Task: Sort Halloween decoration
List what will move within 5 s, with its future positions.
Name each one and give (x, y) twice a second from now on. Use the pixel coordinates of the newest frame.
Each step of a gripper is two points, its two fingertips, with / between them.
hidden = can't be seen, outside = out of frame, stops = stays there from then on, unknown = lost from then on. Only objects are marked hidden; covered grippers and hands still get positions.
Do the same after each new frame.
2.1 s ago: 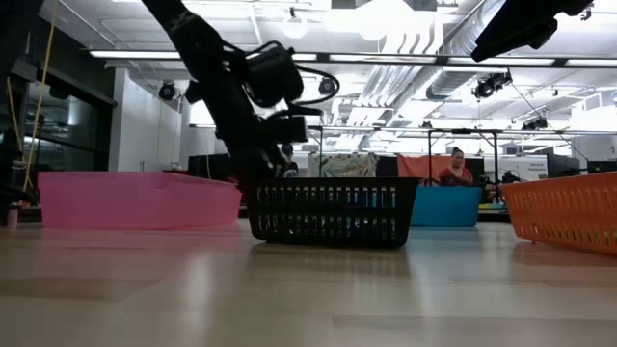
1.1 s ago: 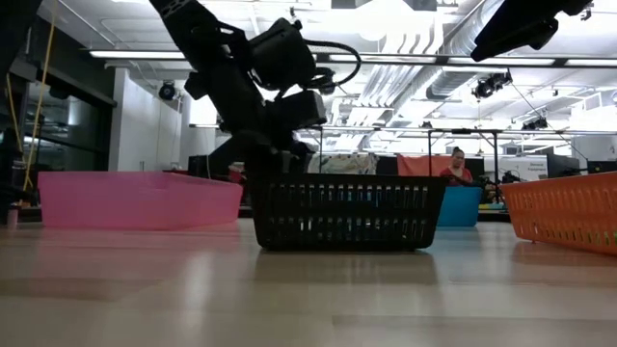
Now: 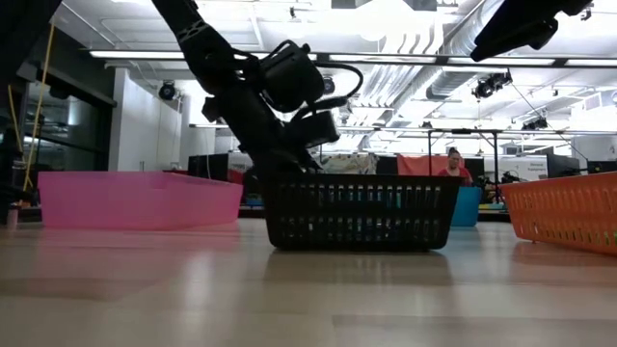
robot's left gripper: (317, 244)/(317, 244) (302, 182)/(302, 182) (272, 92)/(272, 92) (246, 89)/(246, 89) (276, 151)/(272, 152) (287, 193)/(291, 191) (276, 226)/(279, 225) (284, 222)/(286, 222) (291, 207)/(293, 205) (292, 218)/(293, 218) (291, 229)/(291, 230)
robot's right gripper: (479, 45)/(475, 57) (481, 45)/(477, 57) (477, 45)/(474, 57) (418, 67)/(420, 76) (420, 79)/(421, 87) (420, 79)/(421, 87) (413, 81)/(419, 91) stops

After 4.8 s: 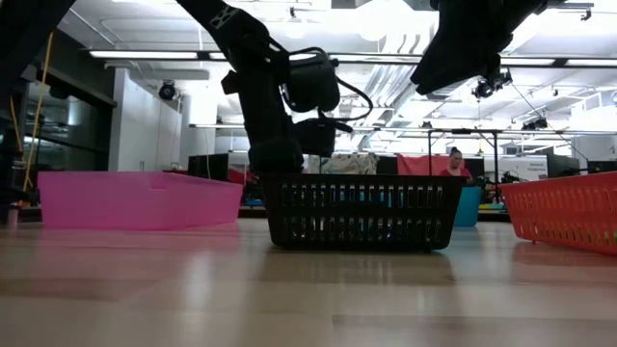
small pinkish decoration: hidden hidden hidden hidden hidden hidden hidden hidden (254, 74) (241, 64) (219, 47)
robot's left gripper: (291, 229)/(291, 230) (288, 227)/(288, 227) (287, 191)/(287, 191) (294, 193)/(295, 193) (287, 217)/(288, 222) (283, 219)/(284, 224) (278, 243)/(278, 244) (295, 197)/(295, 197) (279, 124)/(279, 124) outside outside
robot's right gripper: (414, 82)/(419, 91) (414, 82)/(419, 91) (414, 82)/(419, 92) (414, 82)/(419, 92) (414, 82)/(419, 92) (414, 82)/(419, 92) (414, 82)/(420, 92) (416, 84)/(421, 94) (418, 88)/(422, 96) (383, 94)/(388, 95) (311, 12)/(316, 20)

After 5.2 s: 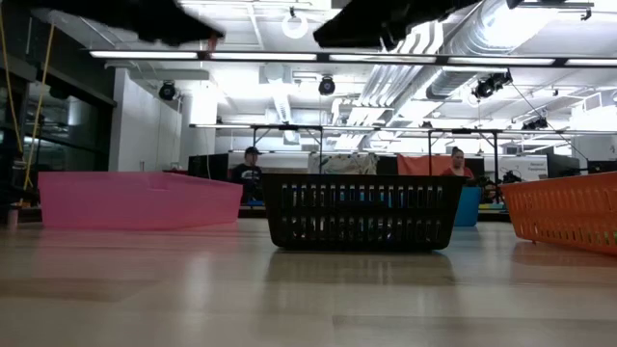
robot's left gripper: (225, 29)/(225, 29) (174, 129)/(174, 129) (174, 127)/(179, 126) (41, 5)/outside outside outside outside outside outside outside outside
robot's right gripper: (313, 32)/(318, 38) (329, 72)/(333, 75) (328, 73)/(333, 76) (331, 79)/(336, 82) (330, 79)/(335, 82) (327, 79)/(332, 82) (327, 80)/(332, 83) stops

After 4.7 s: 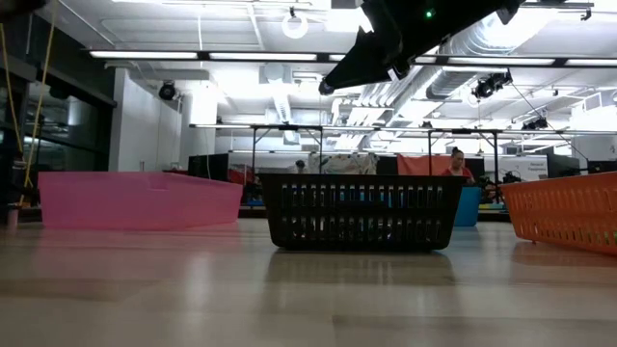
small green decoration: hidden hidden hidden (290, 43) (271, 29) (256, 16) (308, 18) (441, 31) (540, 52) (558, 70) hidden
robot's left gripper: outside outside outside (274, 68)/(274, 68) (278, 34)/(278, 34) (256, 21)/(256, 21) (263, 26)/(263, 26) (422, 53)/(422, 53) (548, 56)/(548, 56) (552, 83)/(554, 83) (545, 90)/(556, 91)
robot's right gripper: (326, 81)/(332, 84) (330, 88)/(335, 90) (331, 90)/(336, 92) (331, 90)/(336, 92) (348, 75)/(354, 73) (390, 38)/(389, 49) (388, 42)/(390, 50) (403, 16)/(404, 27) stops

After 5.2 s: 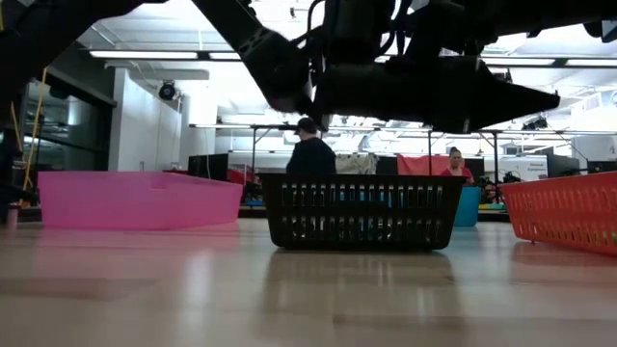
robot's left gripper: (541, 93)/(556, 94) (405, 139)/(398, 128) (275, 52)/(267, 38) (234, 1)/outside outside outside outside outside outside outside outside
robot's right gripper: (405, 18)/(406, 28) (405, 21)/(406, 31) (406, 12)/(406, 24) (394, 21)/(394, 32) (394, 26)/(394, 36) (475, 33)/(462, 60) outside outside outside outside outside

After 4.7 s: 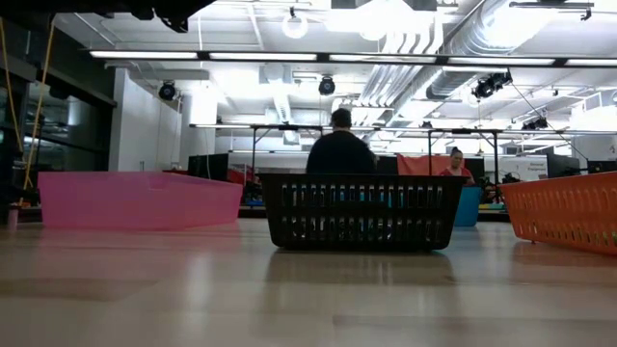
orange toy spider: hidden hidden hidden (449, 110) (379, 63) (339, 41) hidden hidden hidden hidden hidden
robot's left gripper: outside outside outside (225, 8)/outside (243, 26)/(240, 17) (266, 48)/(265, 40) (265, 30)/(264, 19) outside outside outside outside
robot's right gripper: outside outside outside (455, 119)/(455, 119) (372, 71)/(372, 71) (321, 56)/(321, 56) (319, 57)/(319, 57) (222, 111)/(222, 111) (180, 141)/(181, 142) (165, 143)/(182, 153) (209, 166)/(220, 167)

